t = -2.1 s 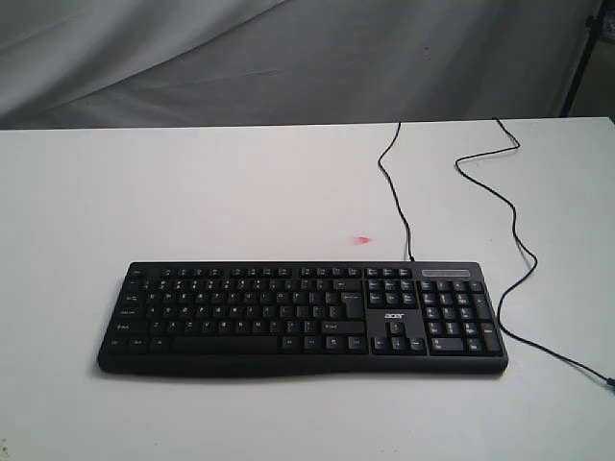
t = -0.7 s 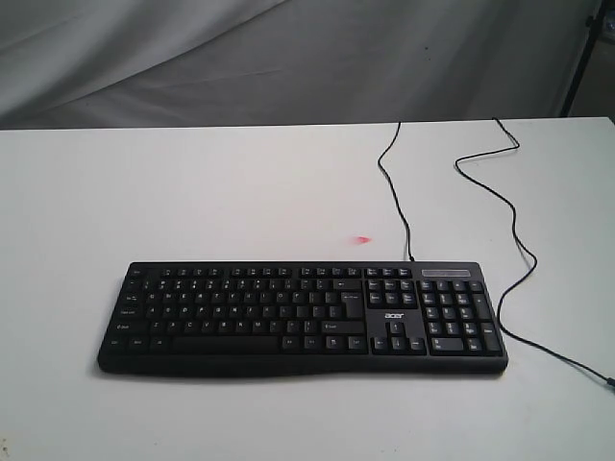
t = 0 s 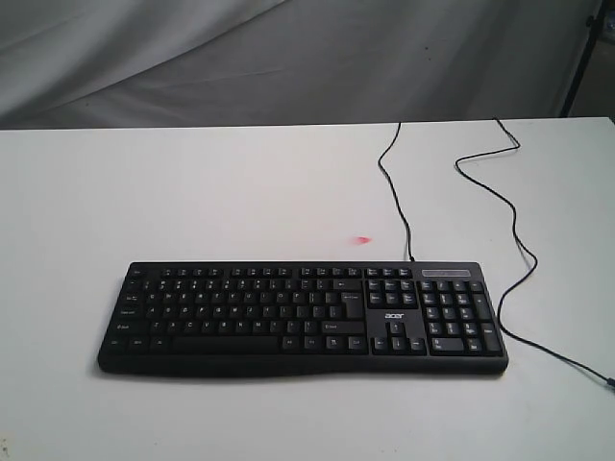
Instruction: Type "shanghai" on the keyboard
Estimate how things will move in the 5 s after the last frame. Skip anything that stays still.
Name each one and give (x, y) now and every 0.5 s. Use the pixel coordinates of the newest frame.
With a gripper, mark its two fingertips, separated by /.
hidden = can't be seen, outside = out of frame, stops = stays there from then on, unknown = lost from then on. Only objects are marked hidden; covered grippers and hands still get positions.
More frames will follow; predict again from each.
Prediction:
robot's right gripper: outside outside outside outside (333, 4)/(333, 4) (241, 124)/(241, 124) (186, 240)/(186, 240) (155, 272)/(155, 272) (144, 295)/(144, 295) (151, 307)/(151, 307) (157, 310)/(157, 310)

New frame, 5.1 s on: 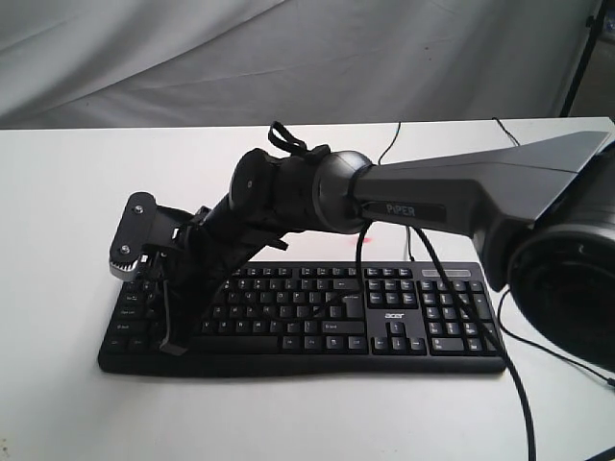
robot's right gripper: (158, 309)/(158, 309) (159, 307)/(159, 307) (159, 306)/(159, 306) (160, 306)/(160, 306) (162, 310)/(162, 310) (162, 315)/(162, 315) (150, 299)/(150, 299) (158, 290)/(158, 290) (212, 289)/(212, 289) (215, 299)/(215, 299) (219, 304)/(219, 304)

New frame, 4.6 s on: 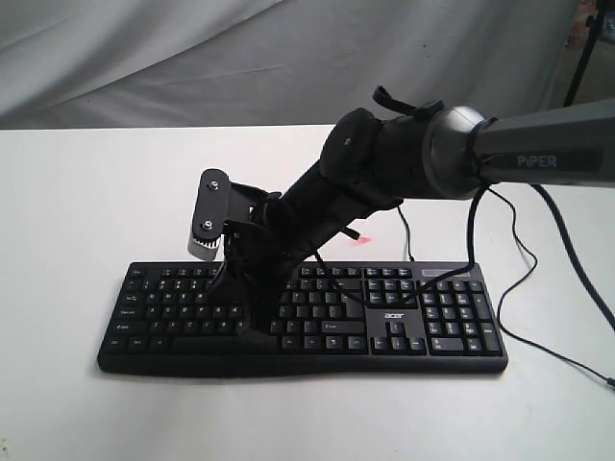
robot's right gripper: (215, 300)/(215, 300) (220, 302)/(220, 302) (225, 304)/(225, 304) (226, 309)/(226, 309) (226, 310)/(226, 310) (227, 313)/(227, 313) (217, 299)/(217, 299) (188, 314)/(188, 314) (161, 323)/(161, 323) (129, 303)/(129, 303) (137, 309)/(137, 309)

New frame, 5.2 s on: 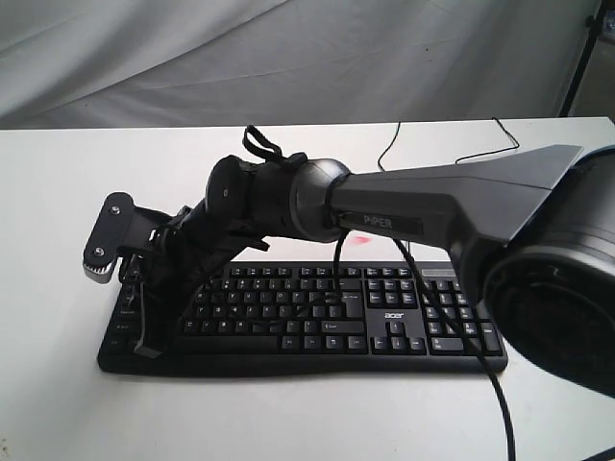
robot's right gripper: (138, 308)/(138, 308) (142, 307)/(142, 307) (145, 313)/(145, 313) (145, 313)/(145, 313) (143, 306)/(143, 306) (146, 314)/(146, 314) (184, 312)/(184, 312) (239, 305)/(239, 305) (227, 317)/(227, 317) (229, 323)/(229, 323) (228, 317)/(228, 317)

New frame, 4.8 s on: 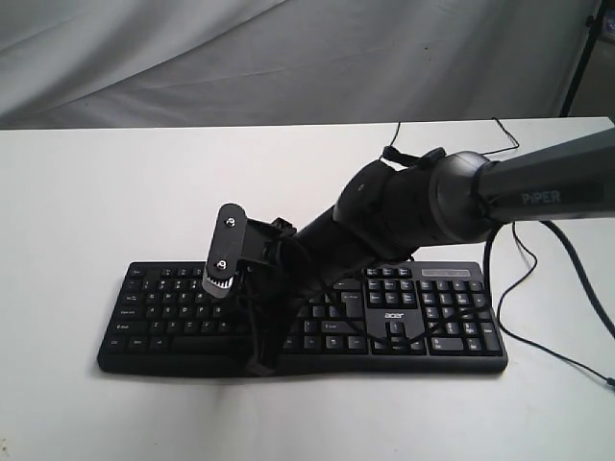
robot's right gripper: (226, 322)/(226, 322) (230, 323)/(230, 323) (230, 326)/(230, 326) (231, 331)/(231, 331) (228, 317)/(228, 317) (228, 318)/(228, 318) (206, 290)/(206, 290) (208, 295)/(208, 295) (212, 307)/(212, 307) stops

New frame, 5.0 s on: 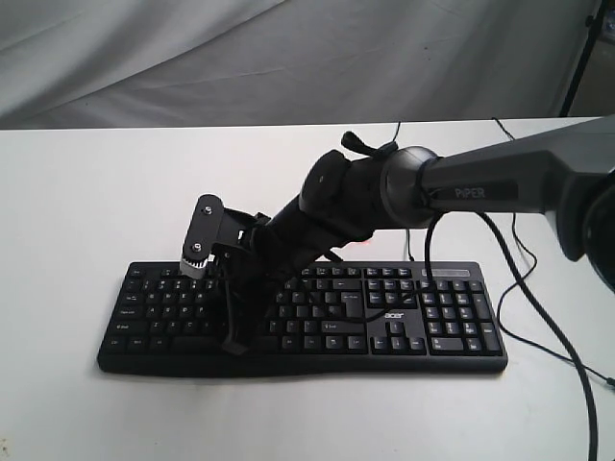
robot's right gripper: (213, 311)/(213, 311) (204, 285)/(204, 285) (215, 290)/(215, 290) (225, 291)/(225, 291) (226, 296)/(226, 296) (227, 302)/(227, 302) (225, 307)/(225, 307) (224, 309)/(224, 309) (225, 310)/(225, 310) (216, 297)/(216, 297) (163, 292)/(163, 292)

